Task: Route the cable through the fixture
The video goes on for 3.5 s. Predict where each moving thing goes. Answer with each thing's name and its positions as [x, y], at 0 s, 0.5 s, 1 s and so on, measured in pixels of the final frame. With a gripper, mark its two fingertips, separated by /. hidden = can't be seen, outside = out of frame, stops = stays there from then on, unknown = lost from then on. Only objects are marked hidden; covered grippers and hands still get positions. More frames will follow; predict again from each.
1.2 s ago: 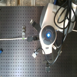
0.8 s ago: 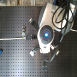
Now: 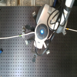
robot's right gripper: [40, 34]/[41, 34] [40, 34]/[40, 33] [38, 34]/[38, 33] [38, 36]/[38, 35] [37, 35]/[37, 34] [37, 35]/[37, 34] [36, 36]/[36, 35] [37, 36]/[37, 35]

